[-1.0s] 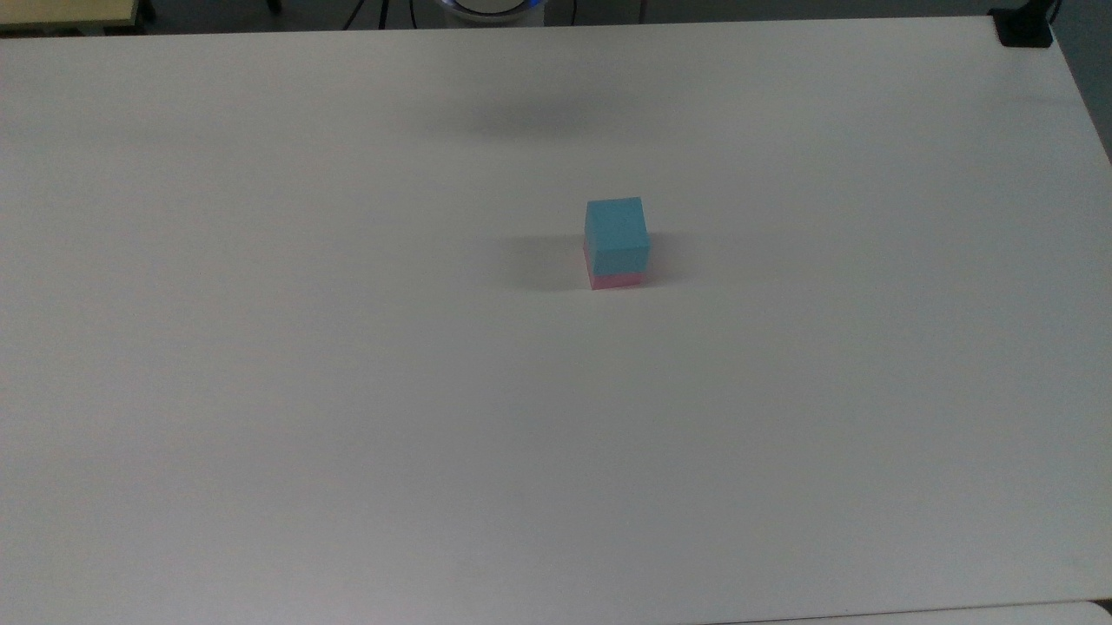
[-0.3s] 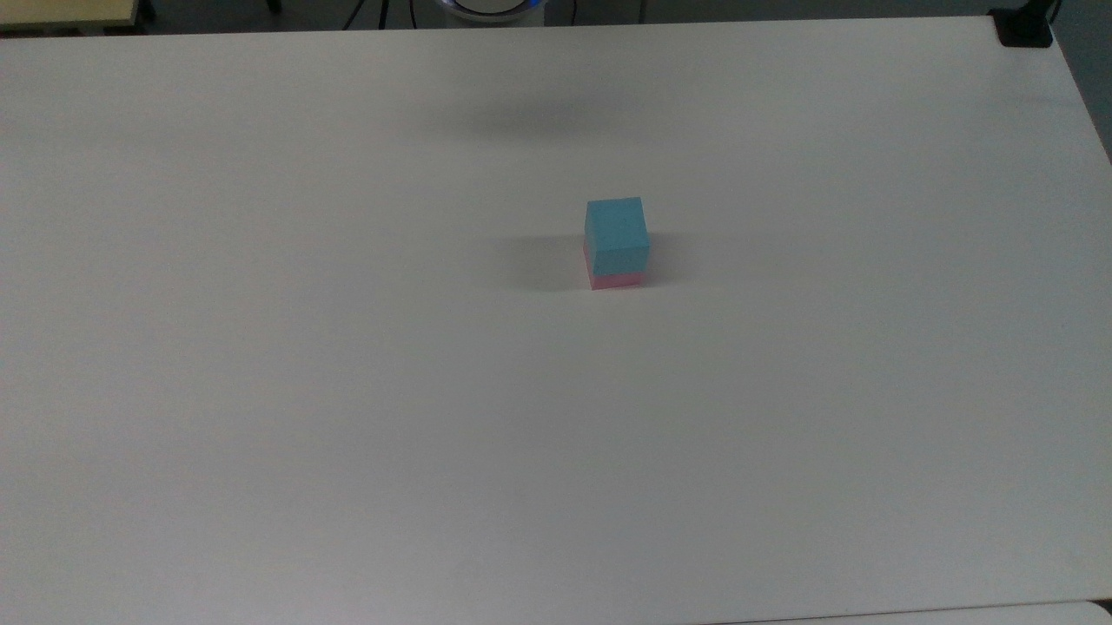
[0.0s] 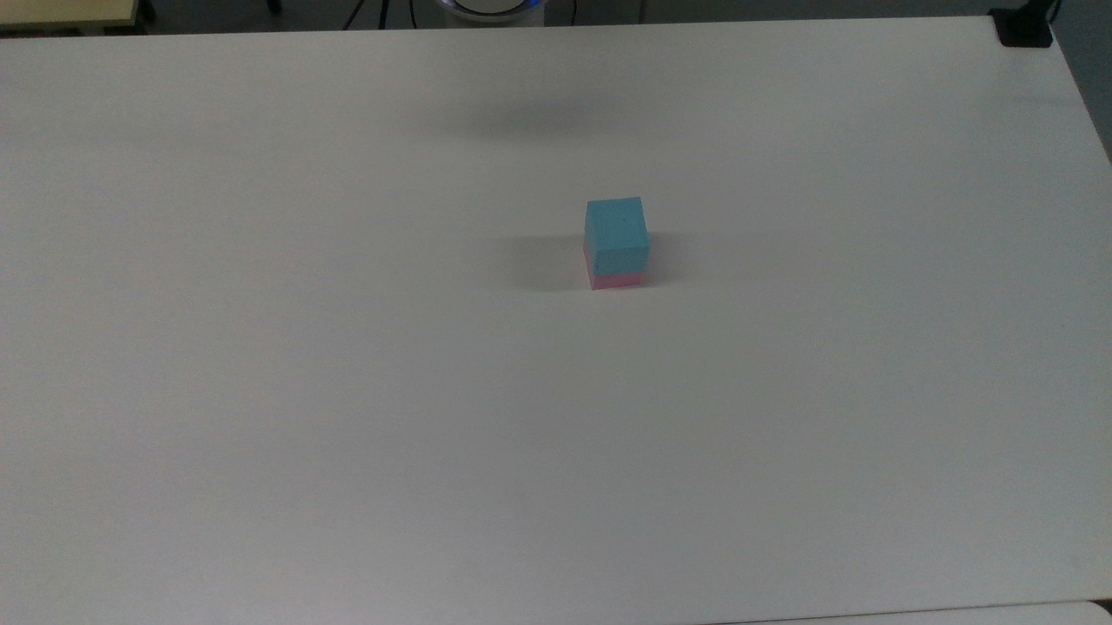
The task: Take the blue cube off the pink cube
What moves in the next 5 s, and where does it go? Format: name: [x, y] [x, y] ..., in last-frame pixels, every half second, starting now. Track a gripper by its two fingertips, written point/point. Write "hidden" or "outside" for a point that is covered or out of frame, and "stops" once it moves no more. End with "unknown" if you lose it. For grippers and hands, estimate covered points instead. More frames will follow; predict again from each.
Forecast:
blue cube: [617, 236] [617, 236] [617, 236] [617, 236] [617, 236] [617, 236] [617, 236] [617, 236] [623, 227] [548, 185] [478, 137]
black two-finger gripper: outside outside [398, 64]/[499, 49] [512, 147]/[606, 140] [582, 209]/[669, 207] [581, 219]/[666, 220] [575, 220]/[660, 223] [577, 223]/[653, 228] [596, 217]/[654, 220] [523, 174]/[578, 176] [452, 127]/[504, 130]

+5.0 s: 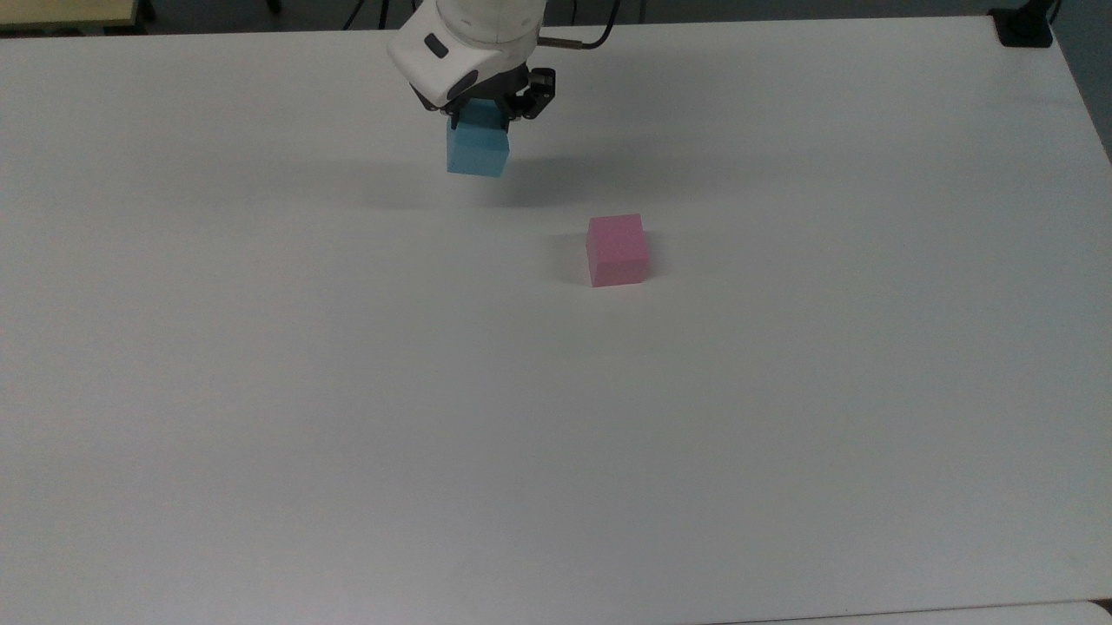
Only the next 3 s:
blue cube: [478, 137] [465, 144] [459, 157] stops
black two-finger gripper: [452, 127]/[504, 130] [440, 135]/[487, 137] [424, 139]/[501, 145] [403, 129]/[486, 133] outside outside outside

